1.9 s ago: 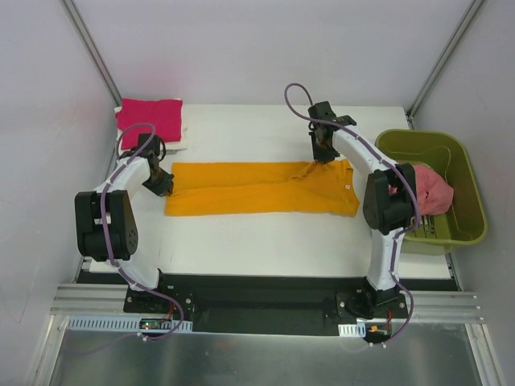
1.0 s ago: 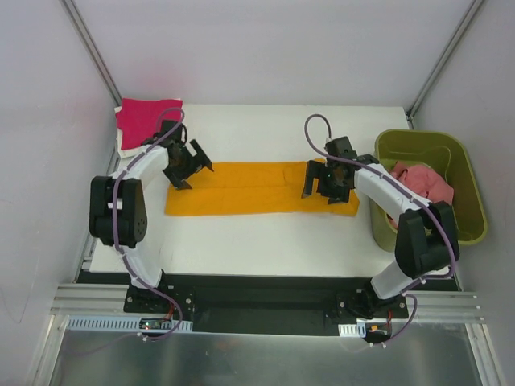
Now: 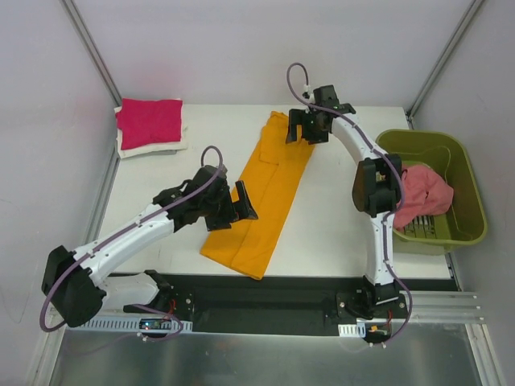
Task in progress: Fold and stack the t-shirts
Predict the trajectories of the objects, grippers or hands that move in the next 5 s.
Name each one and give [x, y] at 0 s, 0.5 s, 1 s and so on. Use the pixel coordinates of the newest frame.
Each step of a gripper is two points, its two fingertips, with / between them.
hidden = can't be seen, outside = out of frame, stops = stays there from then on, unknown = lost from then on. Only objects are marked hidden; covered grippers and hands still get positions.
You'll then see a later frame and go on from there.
orange t-shirt: [265, 195] [265, 195] [272, 191] [281, 191] [281, 191] [281, 191] [281, 205] [285, 187] [287, 178] stops
robot's left gripper: [231, 225]/[256, 216] [186, 227]/[208, 210] [185, 235]/[206, 216] [208, 256]/[232, 244] [229, 261]/[240, 256] [240, 258]/[241, 258] [236, 269]/[236, 269] [254, 211]/[255, 211] [258, 180]/[259, 179] [259, 168]/[262, 167] [240, 181]/[263, 173]
robot's right gripper: [287, 142]/[308, 143] [248, 213]/[270, 203] [268, 220]/[291, 215] [277, 231]/[299, 219] [291, 271]/[309, 268] [298, 270]/[298, 270] [296, 286]/[296, 286] [301, 226]/[302, 226] [313, 193]/[313, 193] [314, 185]/[315, 185] [307, 187]/[332, 189]

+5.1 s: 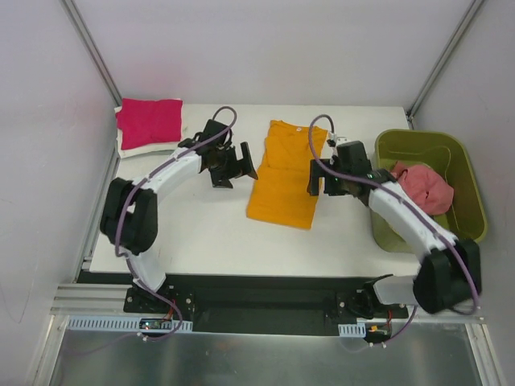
orange t-shirt: [287, 175] [287, 175] [287, 175] [287, 176] [281, 202] [274, 214] [278, 202] [274, 205] [265, 226] [263, 232] [266, 220]
robot's left gripper: [233, 186]/[257, 178] [189, 218]/[215, 206] [177, 233]/[202, 219] [173, 234]/[199, 220] [170, 233]/[195, 218] [167, 232]/[192, 216] [167, 230]/[193, 214] [168, 227]/[194, 212] [168, 227]/[194, 212] [168, 228]/[193, 213] [171, 224]/[196, 209]
robot's right gripper: [308, 189]/[334, 188] [279, 204]/[300, 184] [281, 223]/[291, 203] [282, 224]/[286, 218] [264, 251]/[264, 250] [265, 236]/[266, 236] [287, 198]/[287, 197] [279, 191]/[279, 190] [256, 263]/[256, 262] [259, 230]/[259, 229] [271, 202]/[271, 201]

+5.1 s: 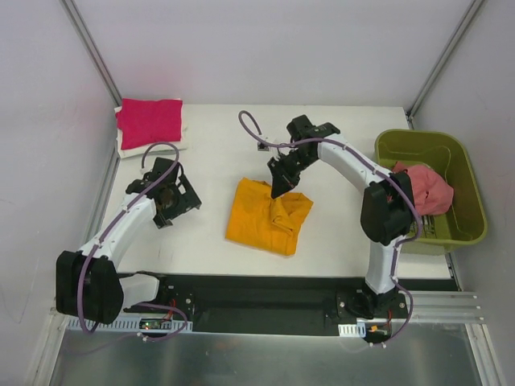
orange t-shirt: [267, 217] [270, 212] [270, 211] [270, 211] [272, 210] [274, 209] [274, 209] [274, 209] [276, 209] [278, 214] [281, 214]
robot's left gripper: [171, 222]/[197, 207] [179, 215]/[204, 202] [207, 210]/[232, 200] [238, 221]/[262, 215] [239, 225]/[264, 219] [242, 222]/[266, 216] [257, 183]/[280, 176] [257, 189]/[280, 182] [250, 196]/[272, 189] [229, 208]/[252, 200] [245, 213]/[258, 209]
robot's right gripper: [273, 197]/[273, 196] [276, 186]/[287, 175] [280, 195]/[301, 185] [274, 200]/[290, 197] [296, 187]/[298, 187] [296, 182]/[316, 174] [277, 175]/[298, 176] [286, 195]/[306, 205] [284, 190]/[302, 197] [285, 195]/[308, 192] [320, 203]/[348, 203]

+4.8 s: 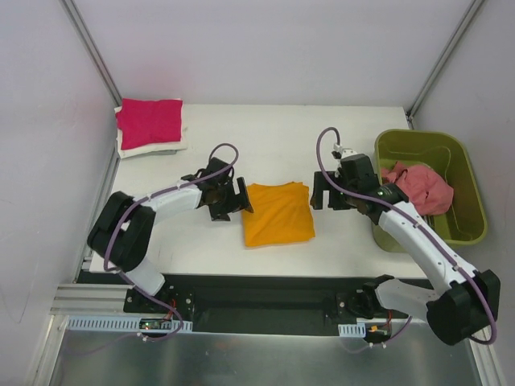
orange t-shirt: [278, 214] [289, 214] [259, 199] [194, 142] [177, 112] [168, 103] [160, 102] [151, 109] [145, 119] [144, 123] [144, 124]
robot's left gripper: [231, 218]/[252, 211] [264, 209]/[265, 208] [236, 184]/[237, 184] [182, 120]/[183, 120] [164, 92]/[165, 93] [155, 86]/[156, 86] [143, 84]/[144, 85] [129, 93]/[131, 93] [109, 101]/[137, 99] [128, 114]/[155, 109] [134, 90]/[159, 86]
robot's right gripper: [312, 202]/[339, 201] [326, 210]/[354, 211] [334, 208]/[363, 208] [344, 206]/[375, 207] [351, 206]/[382, 208] [352, 206]/[382, 209] [351, 208]/[381, 210] [349, 208]/[379, 209] [348, 204]/[378, 205] [348, 206]/[379, 209] [350, 212]/[381, 214]

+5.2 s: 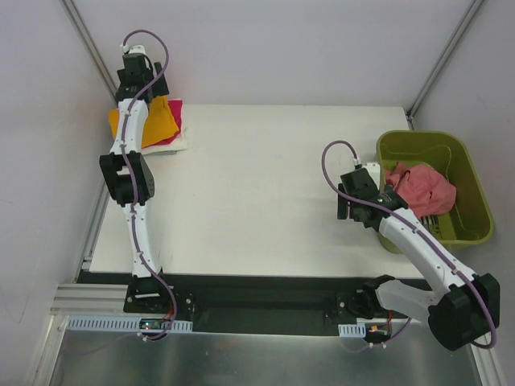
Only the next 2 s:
robot's left gripper: [139, 92]/[162, 87] [167, 109]/[184, 105] [170, 106]/[193, 102] [204, 93]/[233, 96] [211, 207]/[238, 205]
robot's right gripper: [349, 212]/[379, 214] [346, 208]/[376, 209] [347, 207]/[377, 208] [346, 212]/[377, 216] [339, 219]/[367, 225]

